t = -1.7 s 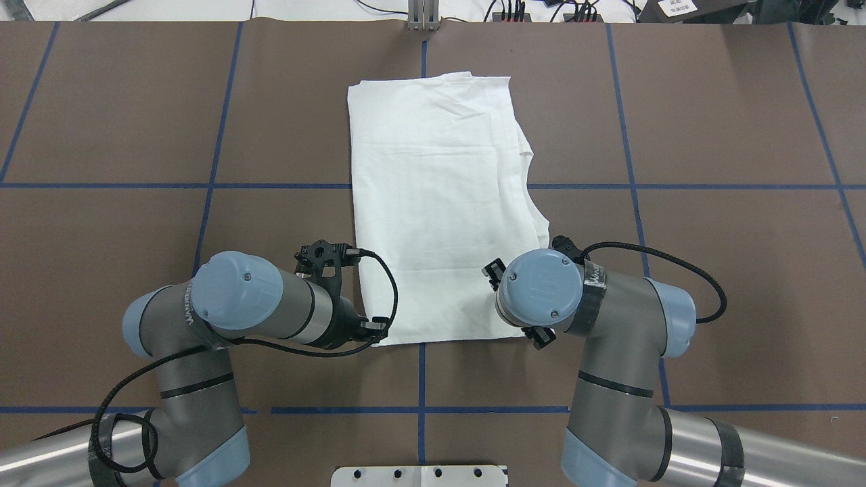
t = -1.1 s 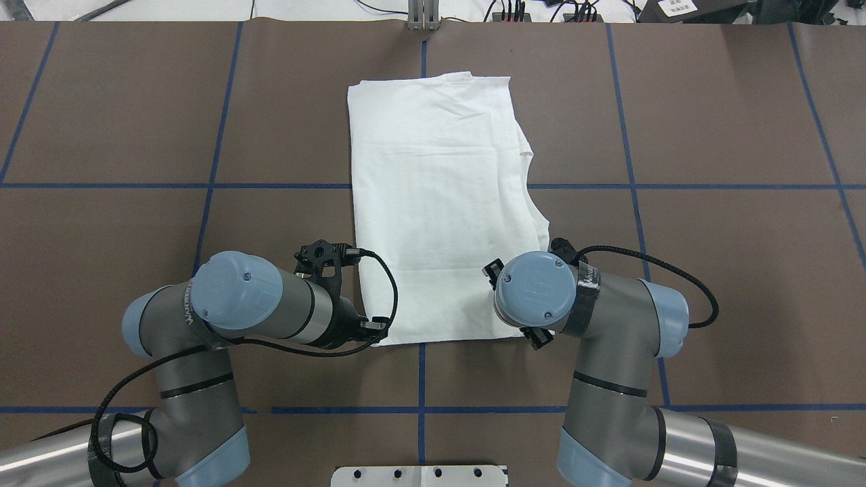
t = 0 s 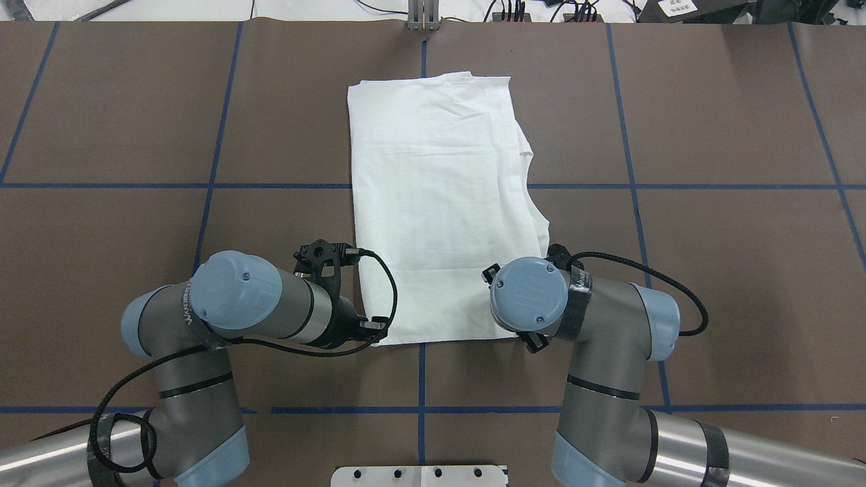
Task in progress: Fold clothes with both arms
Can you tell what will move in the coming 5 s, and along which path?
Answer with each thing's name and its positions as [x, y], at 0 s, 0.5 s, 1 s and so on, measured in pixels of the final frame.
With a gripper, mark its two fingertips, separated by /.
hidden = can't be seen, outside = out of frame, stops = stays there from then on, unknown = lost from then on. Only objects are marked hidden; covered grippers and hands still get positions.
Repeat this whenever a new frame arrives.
white garment: [444, 210] [444, 210] [444, 210] [443, 213] [445, 236] [452, 269] [456, 286] [458, 262] [456, 253] stops
robot's left gripper: [378, 335]/[379, 335] [378, 335]/[379, 335] [378, 335]/[379, 335] [382, 336]/[383, 336] [382, 352]/[383, 352] [360, 375]/[361, 375] [372, 266]/[373, 266] [371, 190]/[372, 190] [365, 179]/[366, 179] [362, 181]/[367, 182] [345, 187]/[383, 191]
robot's right gripper: [498, 293]/[523, 332] [497, 294]/[517, 327] [503, 306]/[505, 310] [501, 301]/[503, 305] [514, 322]/[517, 327] [534, 352]/[538, 357] [514, 284]/[517, 288] [519, 228]/[522, 231] [500, 202]/[503, 205] [487, 185]/[500, 197] [488, 165]/[529, 195]

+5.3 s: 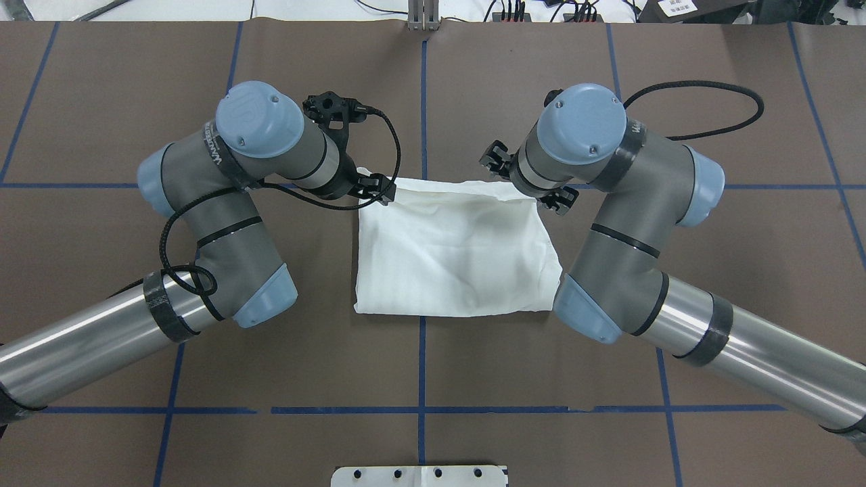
robot's left gripper: [340, 200]/[387, 206] [339, 219]/[385, 227] [334, 184]/[379, 190] [314, 125]/[360, 132] [295, 99]/[340, 109] [292, 99]/[336, 110] [292, 99]/[336, 110] [282, 100]/[325, 111] [169, 73]/[208, 93] outside/[27, 88] outside
robot's right gripper: [496, 180]/[540, 208] [493, 197]/[538, 223] [493, 199]/[538, 224] [487, 200]/[532, 225] [470, 184]/[514, 204] [465, 176]/[510, 187] [474, 155]/[520, 161] [534, 112]/[583, 114] [705, 91]/[755, 84] outside outside

